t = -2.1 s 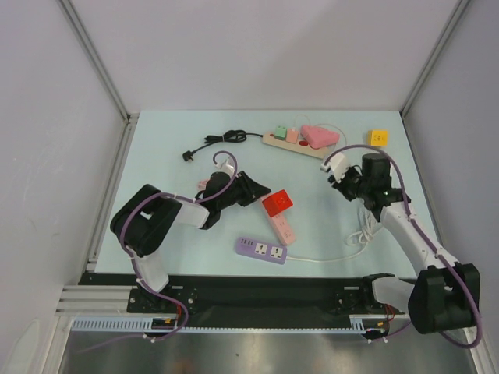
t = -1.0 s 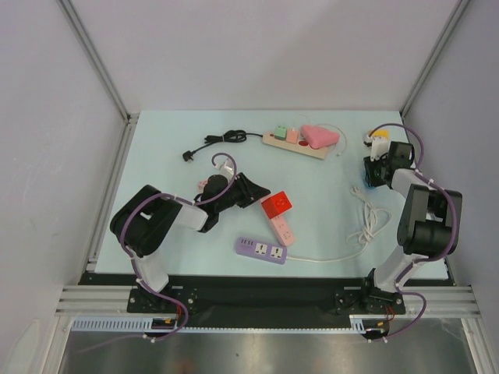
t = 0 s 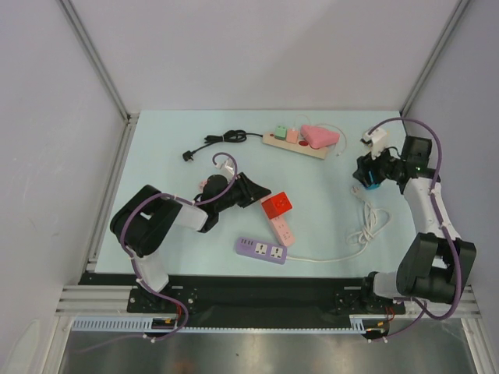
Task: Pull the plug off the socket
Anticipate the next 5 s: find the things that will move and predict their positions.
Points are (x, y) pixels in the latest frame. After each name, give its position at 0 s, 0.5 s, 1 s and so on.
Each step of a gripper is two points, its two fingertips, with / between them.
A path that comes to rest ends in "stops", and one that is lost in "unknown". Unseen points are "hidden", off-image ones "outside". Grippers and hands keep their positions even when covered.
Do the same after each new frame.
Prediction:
red cube adapter: (277, 205) (276, 205) (276, 206) (276, 206) (273, 203) (272, 199) (279, 194) (272, 195) (277, 190) (278, 183) (269, 172)
pink power strip: (278, 221) (277, 222) (277, 223) (276, 223) (275, 218) (275, 212) (281, 207) (275, 207) (279, 203) (279, 200) (270, 202)
robot's left gripper: (266, 193)/(270, 191) (266, 193)/(270, 191) (266, 193)/(269, 191) (265, 193)/(269, 191) (261, 190)/(265, 188) (259, 185)/(263, 183) (263, 181)/(267, 179) (257, 183)/(261, 181) (261, 176)/(265, 174) (262, 175)/(266, 173) (252, 179)/(257, 177)
robot's right gripper: (353, 175)/(365, 165) (295, 207)/(302, 187) (270, 203)/(286, 191) (264, 210)/(281, 199) (266, 206)/(278, 197) (265, 204)/(277, 192) (276, 197)/(283, 187) (265, 201)/(276, 188) (275, 192)/(284, 181) (276, 189)/(285, 178) (263, 177)/(274, 163)

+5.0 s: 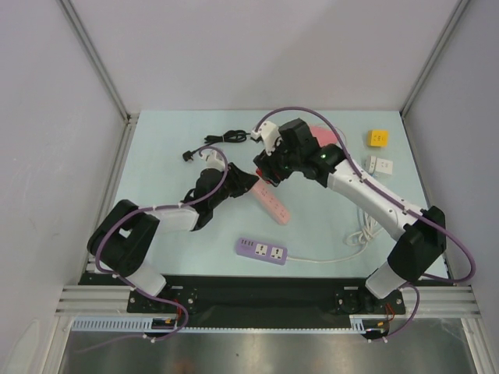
red cube adapter: (268, 171) (292, 171) (315, 170) (335, 169) (338, 169) (347, 167) (372, 169) (394, 179) (392, 187) (391, 191) (391, 192)
pink power strip: (270, 202) (267, 210) (265, 217) (262, 223) (261, 218) stops
robot's left gripper: (252, 179)/(257, 177) (249, 182)/(253, 180) (250, 185)/(254, 182) (243, 204)/(251, 201) (234, 206)/(247, 201) (222, 202)/(239, 198) (199, 189)/(221, 188) (191, 192)/(215, 190) (192, 193)/(215, 191) (192, 194)/(215, 192) (198, 193)/(221, 193)
robot's right gripper: (265, 176)/(276, 162) (310, 169)/(322, 161) (328, 170)/(339, 165) (330, 169)/(341, 164) (333, 169)/(344, 164) (339, 168)/(351, 164) (367, 164)/(384, 164) (389, 177)/(407, 179) (384, 186)/(400, 189) (380, 186)/(402, 188) (373, 166)/(398, 163)

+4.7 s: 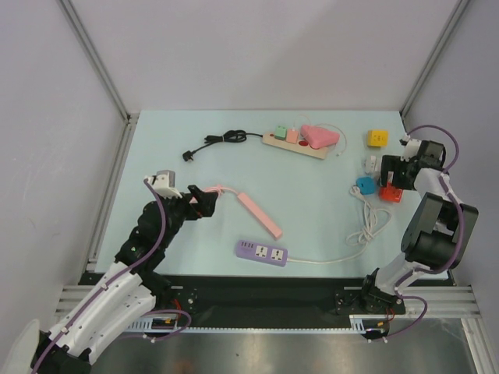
pink power strip: (260, 216) (260, 216) (260, 216) (260, 216) (260, 216) (260, 216) (260, 216) (260, 216) (259, 216) (254, 217) (249, 218)
beige power strip with red sockets: (296, 146) (296, 146) (296, 146) (296, 146) (296, 146) (296, 146) (296, 146) (296, 145) (282, 164) (273, 178) (269, 190)
pink triangular adapter: (319, 136) (319, 136) (319, 136) (319, 136) (319, 136) (319, 136) (319, 136) (320, 136) (309, 156) (300, 175) (296, 191)
small green plug: (280, 132) (280, 132) (280, 132) (280, 132) (280, 132) (280, 132) (281, 132) (281, 130) (268, 147) (260, 160) (257, 170)
small salmon charger plug: (292, 136) (292, 136) (292, 136) (292, 136) (292, 136) (292, 136) (292, 136) (293, 134) (279, 152) (269, 168) (265, 179)
robot's left gripper: (192, 194)/(215, 192) (204, 194)/(227, 195) (230, 180)/(250, 176) (256, 159)/(269, 146) (264, 152)/(272, 135) (265, 144)/(269, 131) (265, 143)/(268, 131) (268, 139)/(270, 133) (257, 150)/(258, 145) (247, 165)/(249, 161) (247, 168)/(249, 164)
robot's right gripper: (379, 183)/(404, 185) (355, 165)/(377, 158) (343, 177)/(360, 170) (341, 176)/(358, 167) (342, 176)/(358, 167) (342, 175)/(359, 167) (342, 175)/(359, 167) (343, 175)/(360, 167) (341, 176)/(358, 167) (323, 186)/(337, 176) (316, 190)/(329, 186)

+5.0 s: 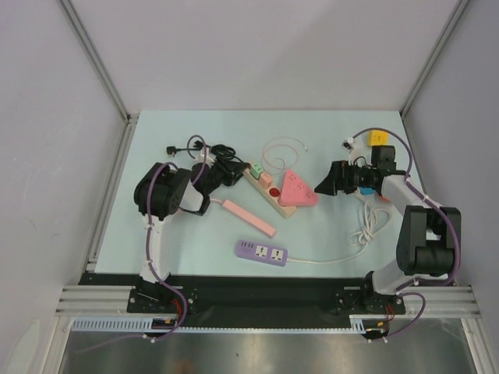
beige power strip with red sockets: (269, 191) (270, 191) (269, 190) (267, 189) (268, 188) (270, 189) (269, 189) (269, 188) (270, 183) (268, 181) (261, 177)
pink triangular adapter: (296, 192) (295, 197) (293, 199) (289, 200) (291, 198) (293, 199) (293, 200) (295, 200) (297, 195) (296, 194) (289, 189)
small green plug: (257, 171) (257, 171) (258, 170) (256, 168) (257, 167) (259, 169) (259, 169) (260, 169) (261, 164) (259, 162) (251, 158)
small salmon charger plug: (265, 180) (266, 182) (266, 181) (263, 179) (264, 179) (266, 181) (266, 181) (267, 181) (268, 176) (266, 174) (259, 170)
robot's left gripper: (247, 168)/(249, 164) (249, 166)/(251, 163) (251, 163)/(253, 160) (252, 160)/(253, 157) (251, 158)/(252, 155) (254, 162)/(255, 158) (254, 161)/(255, 157) (254, 161)/(255, 157) (254, 155)/(254, 152) (253, 151)/(254, 148) (245, 147)/(245, 144)
robot's right gripper: (315, 190)/(329, 186) (305, 193)/(318, 195) (293, 199)/(300, 201) (294, 200)/(296, 202) (298, 196)/(298, 197) (303, 201)/(302, 200) (300, 203)/(297, 200) (304, 200)/(302, 195) (306, 197)/(304, 191) (305, 198)/(303, 194) (318, 184)/(316, 176)

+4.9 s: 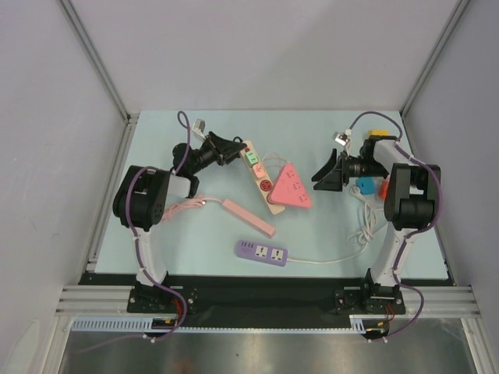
beige power strip with red sockets: (261, 178) (260, 174) (259, 173) (257, 180) (257, 181) (259, 181) (258, 185) (258, 187) (255, 186) (258, 183) (258, 183)
pink triangular adapter: (289, 189) (288, 186) (287, 180) (287, 180) (288, 179) (289, 178) (289, 182) (289, 185) (290, 178) hidden (356, 150)
robot's left gripper: (245, 147)/(246, 144) (242, 144)/(243, 141) (239, 148)/(240, 143) (238, 160)/(239, 154) (239, 160)/(240, 154) (240, 161)/(240, 155) (239, 165)/(241, 158) (239, 167)/(242, 162) (235, 164)/(238, 159) (236, 159)/(239, 155) (238, 158)/(241, 154)
robot's right gripper: (314, 187)/(312, 179) (322, 181)/(331, 164) (298, 192)/(306, 164) (295, 208)/(300, 182) (292, 202)/(302, 178) (298, 187)/(301, 180) (298, 192)/(301, 184) (299, 194)/(302, 187) (299, 186)/(302, 179) (343, 158)/(350, 153) (354, 159)/(361, 158)

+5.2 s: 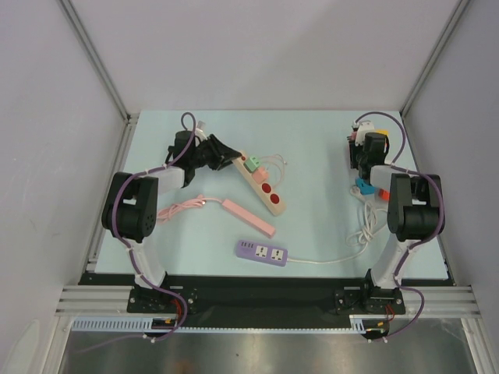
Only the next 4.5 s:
beige power strip with red sockets: (258, 183) (258, 183) (259, 184) (261, 186) (264, 187) (266, 186) (267, 186) (268, 187) stops
small green plug: (252, 164) (252, 165) (252, 165) (254, 167) (258, 168) (259, 168) (259, 168) (261, 168) stops
robot's left gripper: (238, 158)/(241, 154) (238, 158)/(241, 154) (239, 159)/(242, 155) (241, 160)/(244, 156) (246, 162)/(249, 158) (246, 159)/(249, 156) (247, 159)/(250, 156) (248, 162)/(254, 156) (251, 163)/(258, 157) (254, 160)/(258, 157)
robot's right gripper: (355, 158)/(363, 156) (356, 154)/(368, 152) (352, 151)/(374, 147) (337, 151)/(359, 138) (279, 203)/(285, 183) (263, 187)/(276, 174) (263, 178)/(267, 175) (264, 180)/(269, 176) stops

